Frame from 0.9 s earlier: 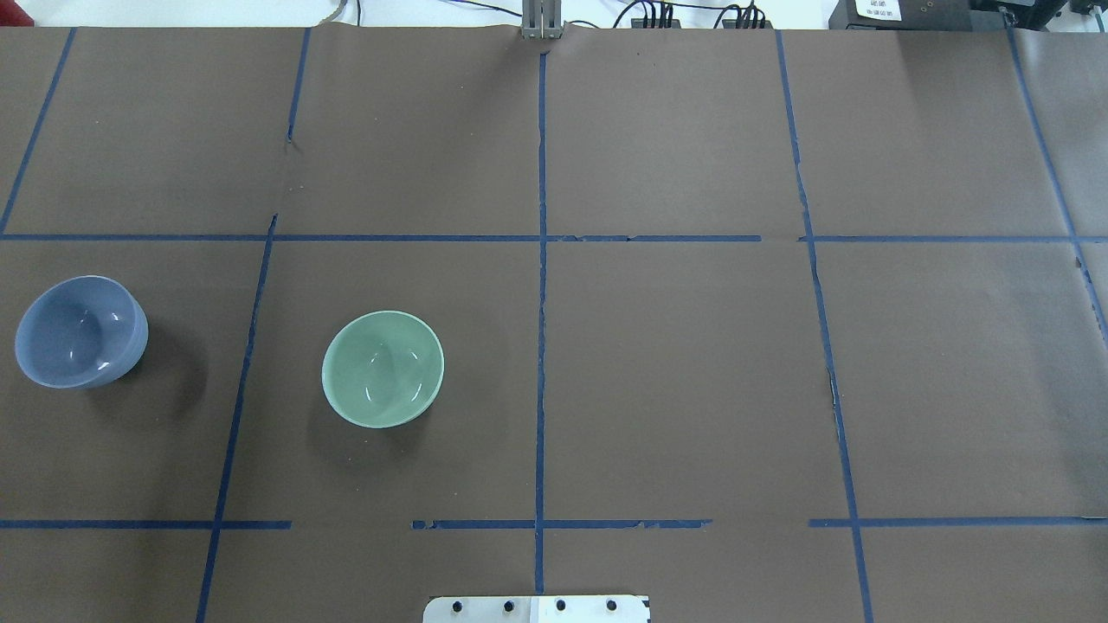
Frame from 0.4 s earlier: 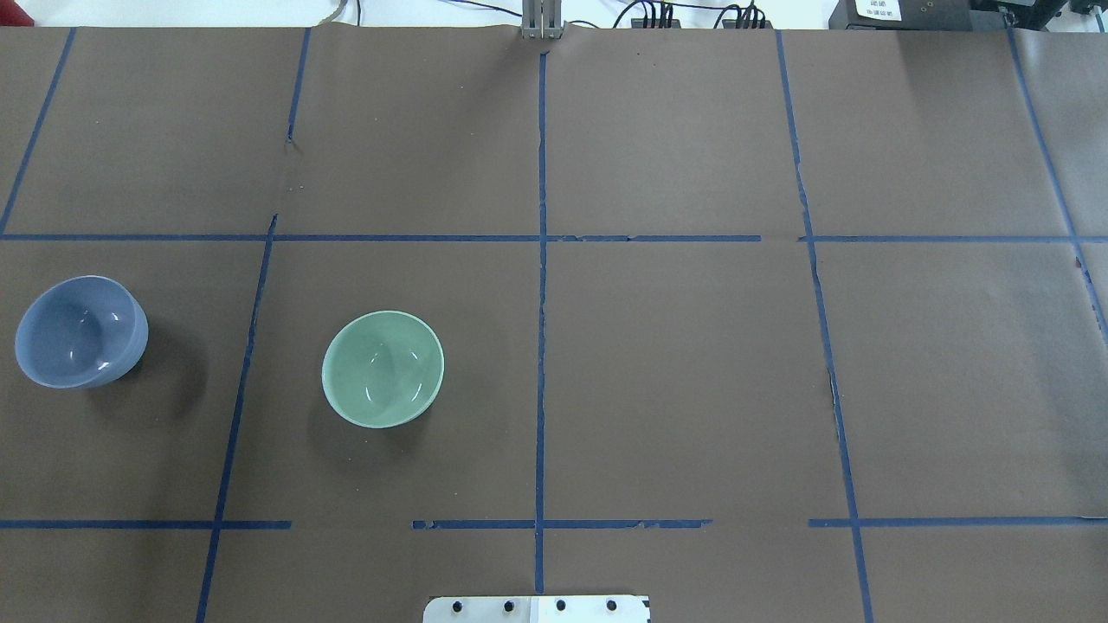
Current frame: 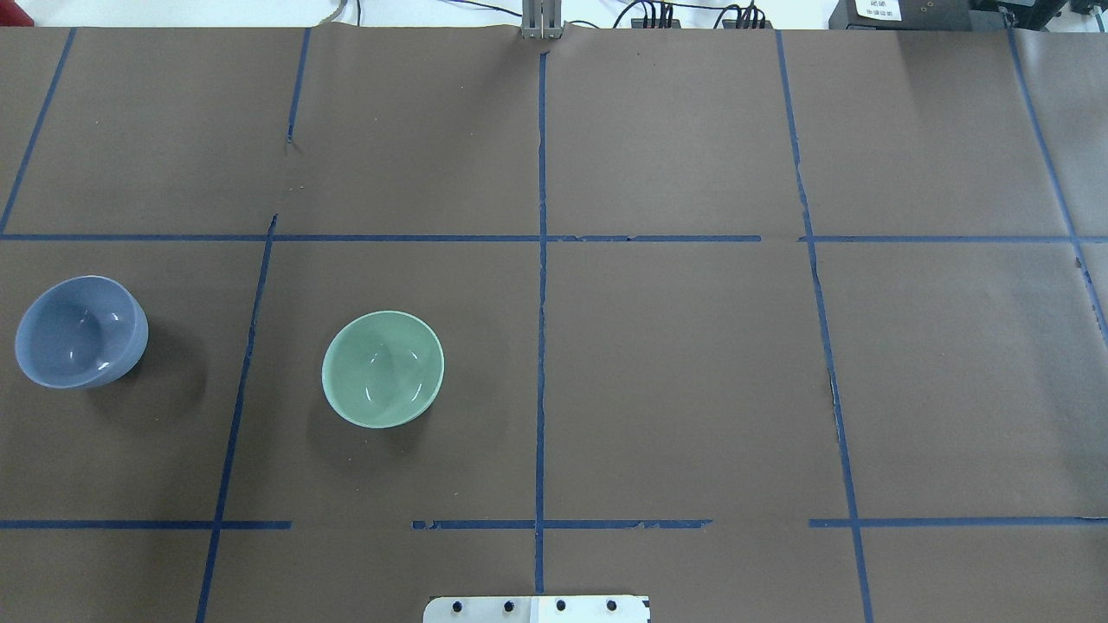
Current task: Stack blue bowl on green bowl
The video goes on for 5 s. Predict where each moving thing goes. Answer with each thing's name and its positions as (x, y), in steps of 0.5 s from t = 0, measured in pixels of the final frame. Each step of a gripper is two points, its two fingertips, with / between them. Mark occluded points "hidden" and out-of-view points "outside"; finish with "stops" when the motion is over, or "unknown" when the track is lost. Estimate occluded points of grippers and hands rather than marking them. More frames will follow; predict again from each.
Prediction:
blue bowl: (81, 332) (81, 332) (81, 332) (81, 332) (81, 331) (83, 326) (113, 306) (219, 315) (333, 327) (371, 351) (382, 361)
black robot gripper: outside outside outside outside (37, 320)/(27, 327) (33, 317)/(24, 324) (55, 298)/(46, 306) (163, 306)/(154, 321) (281, 317)/(271, 339) (326, 341)/(312, 363) (343, 352)/(326, 372)

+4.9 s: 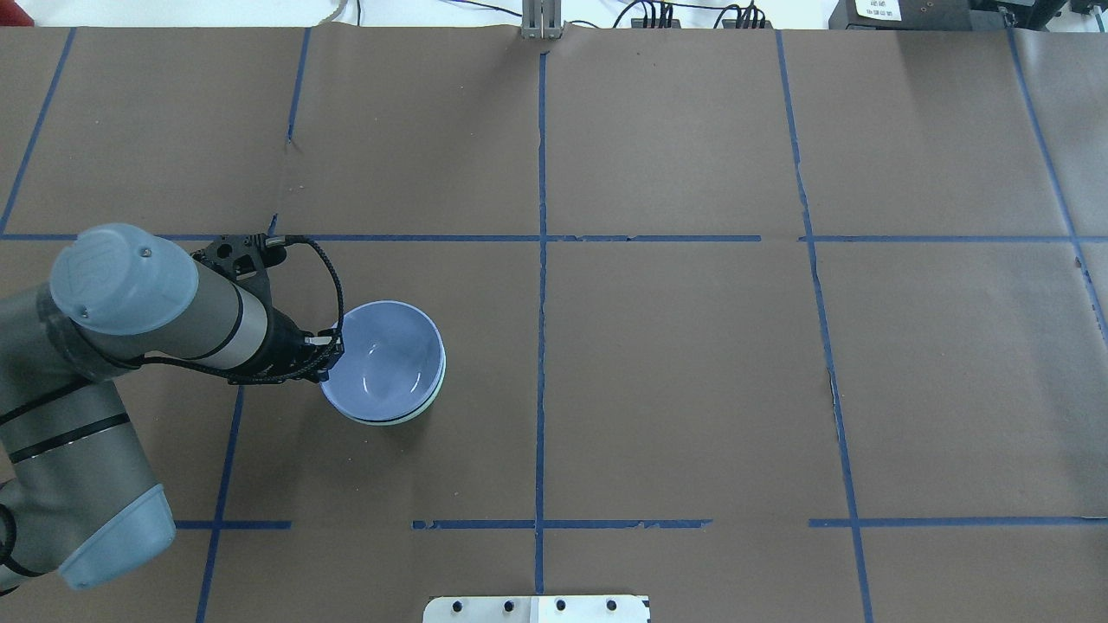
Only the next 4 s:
black robot gripper: (343, 351)/(326, 372) (338, 348)/(320, 369) (272, 312)/(264, 333) (232, 289)/(230, 311) outside outside outside outside outside

